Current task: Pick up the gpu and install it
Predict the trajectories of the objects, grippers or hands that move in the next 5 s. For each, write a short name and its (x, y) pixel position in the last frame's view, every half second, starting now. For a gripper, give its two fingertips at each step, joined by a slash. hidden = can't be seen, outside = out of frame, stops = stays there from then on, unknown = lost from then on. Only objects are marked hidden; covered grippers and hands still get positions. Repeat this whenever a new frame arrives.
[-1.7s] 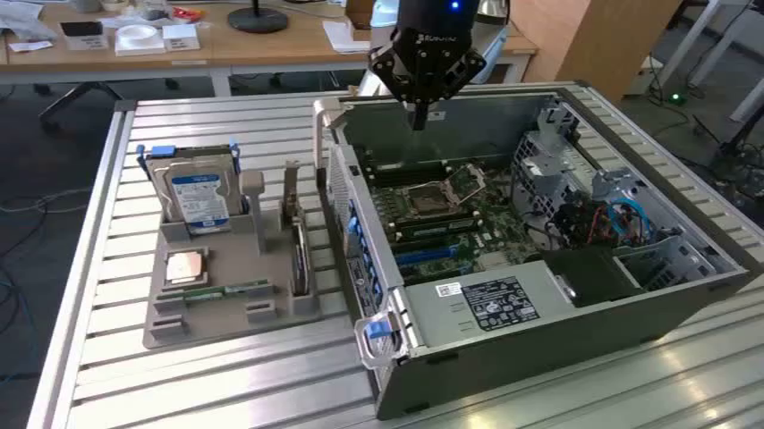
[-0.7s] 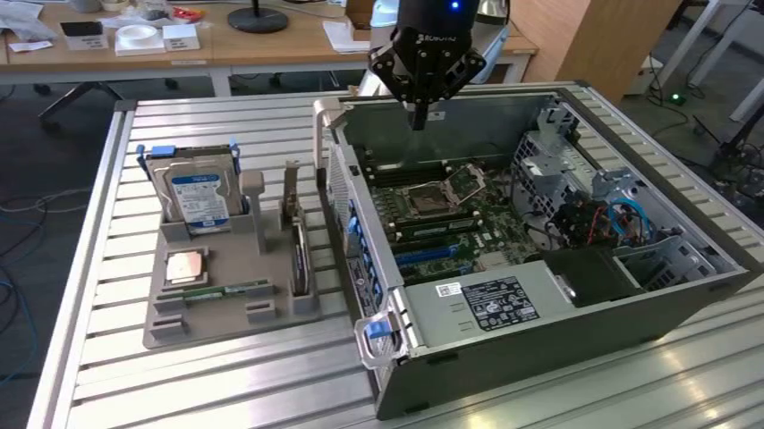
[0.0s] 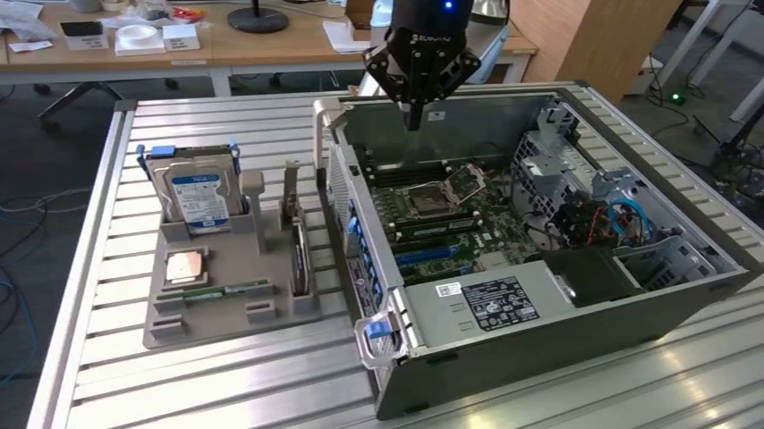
gripper: (412, 127)/(412, 128) (406, 128)/(406, 128) (401, 128)/(401, 129) (397, 129)/(396, 129) (392, 129)/(391, 129) (386, 130)/(386, 130) (383, 130)/(383, 130) stops

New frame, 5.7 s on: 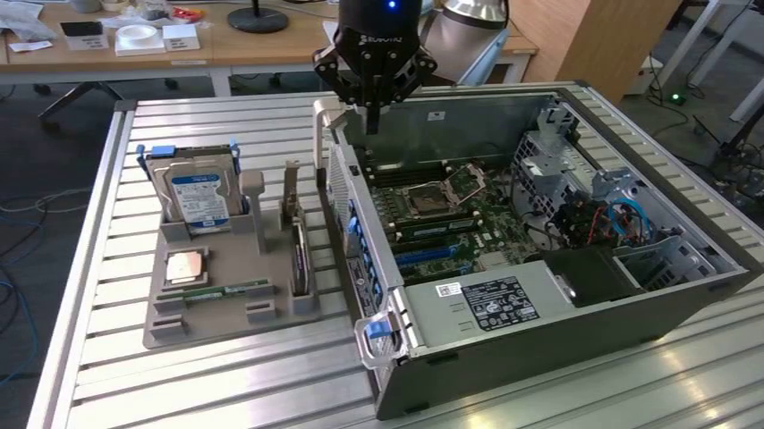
gripper: (370, 132)/(370, 132) (367, 132)/(366, 132) (360, 133)/(360, 133) (351, 133)/(351, 133) (345, 134)/(344, 134) (340, 134)/(340, 134) (338, 135)/(337, 135) (336, 135)/(335, 135) stops

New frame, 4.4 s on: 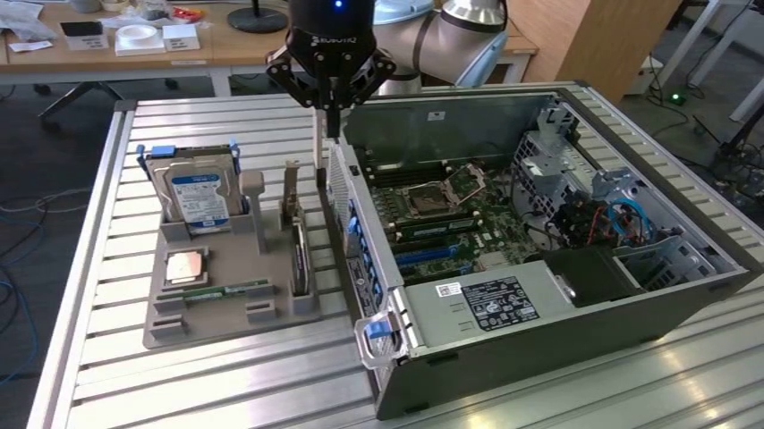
gripper: (333, 135)/(333, 135) (332, 135)/(331, 135) (330, 135)/(330, 135) (329, 136)/(328, 136) (326, 136)/(326, 136) (326, 136)/(326, 136) (324, 136)/(323, 136) (313, 137)/(313, 137) (302, 138)/(302, 138) stops

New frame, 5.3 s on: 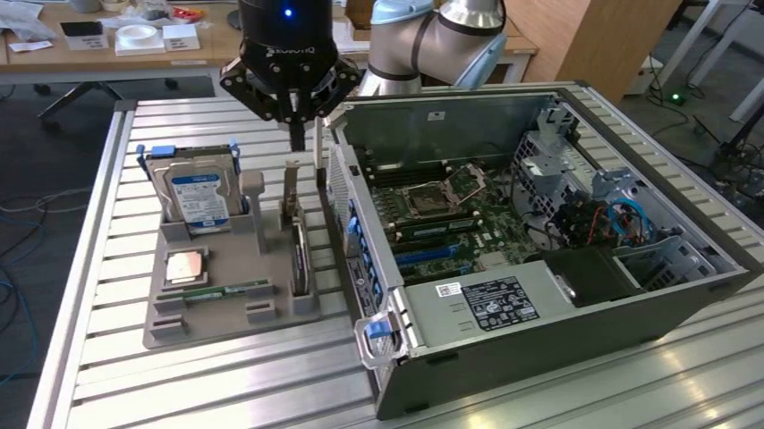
gripper: (299, 147)/(298, 147) (300, 156)/(299, 156) (298, 159)/(298, 159) (290, 160)/(289, 160) (288, 164)/(287, 164) (286, 167)/(286, 167) (286, 167)/(286, 167) (286, 167)/(286, 167) (290, 167)/(283, 167) (296, 166)/(276, 168) (299, 166)/(273, 168)

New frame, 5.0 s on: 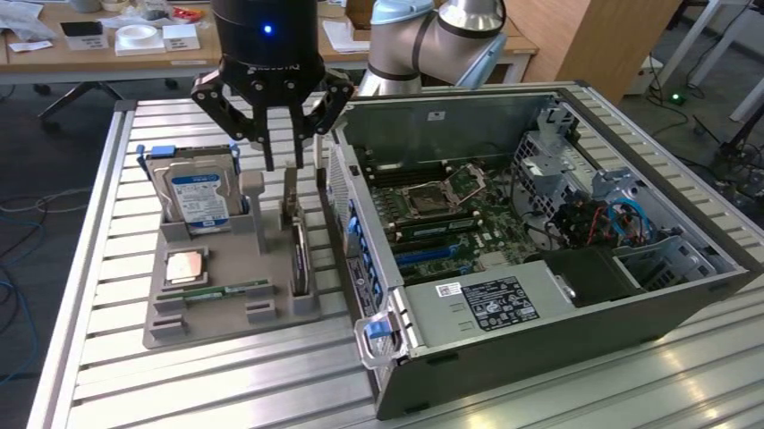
gripper: (299, 166)/(273, 168) (299, 171)/(274, 173) (300, 177)/(275, 179) (300, 183)/(275, 186) (300, 189)/(275, 192) (299, 195)/(275, 197) (298, 200)/(274, 202) (297, 205)/(274, 207) stops

